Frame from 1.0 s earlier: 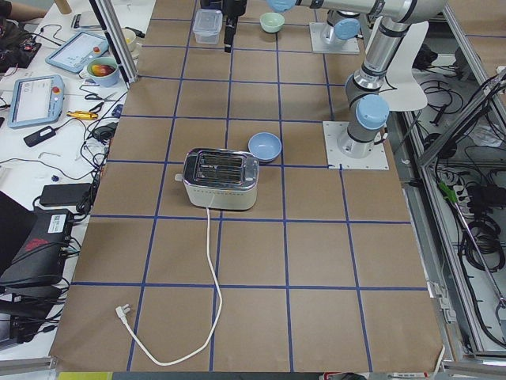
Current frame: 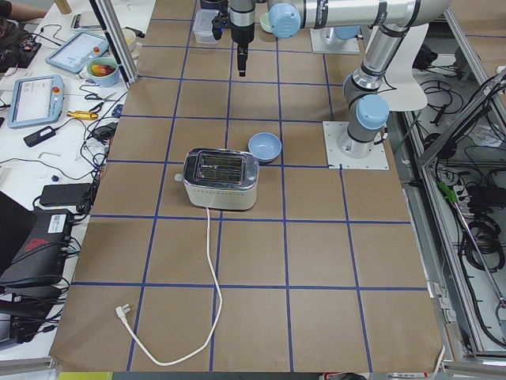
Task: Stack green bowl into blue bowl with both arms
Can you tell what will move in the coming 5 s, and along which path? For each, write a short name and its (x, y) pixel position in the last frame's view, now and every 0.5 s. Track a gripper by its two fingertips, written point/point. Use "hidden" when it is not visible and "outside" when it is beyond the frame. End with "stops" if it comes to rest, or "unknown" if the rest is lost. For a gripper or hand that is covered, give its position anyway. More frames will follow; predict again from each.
blue bowl: (265, 147) (265, 147) (265, 147) (259, 135) (253, 119) (247, 103) (245, 87) (243, 77) stops
robot's left gripper: (242, 76)/(244, 60) (249, 120)/(249, 104) (262, 137)/(262, 122) (265, 141)/(265, 134) (258, 128)/(258, 128) (246, 85)/(246, 84) (245, 71)/(245, 71) (241, 67)/(241, 65) (226, 69)/(226, 57) (223, 69)/(229, 52) (229, 58)/(235, 41)
robot's right gripper: outside outside outside outside outside outside outside outside (268, 7)/outside (275, 19)/(274, 11) (276, 16)/(276, 15)

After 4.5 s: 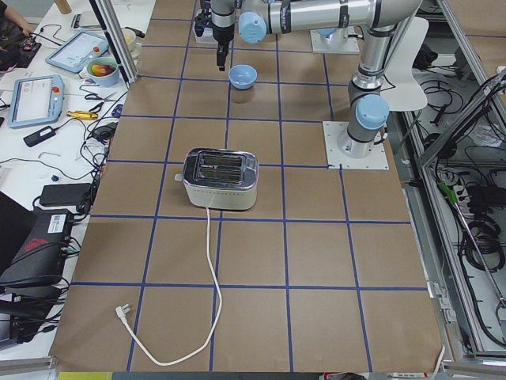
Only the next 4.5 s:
green bowl: hidden hidden (252, 19) (248, 26) (243, 40) (243, 55) (243, 70) stops
robot's left gripper: (224, 68)/(229, 51) (229, 57)/(235, 41) (232, 57)/(237, 41) stops
robot's right gripper: (275, 19)/(274, 11) (276, 16)/(275, 15) (265, 11)/(265, 10) (250, 23)/(250, 23) (248, 47)/(249, 47) (250, 56)/(250, 56) (250, 63)/(250, 62) (245, 60)/(248, 55) (238, 25)/(241, 16) outside

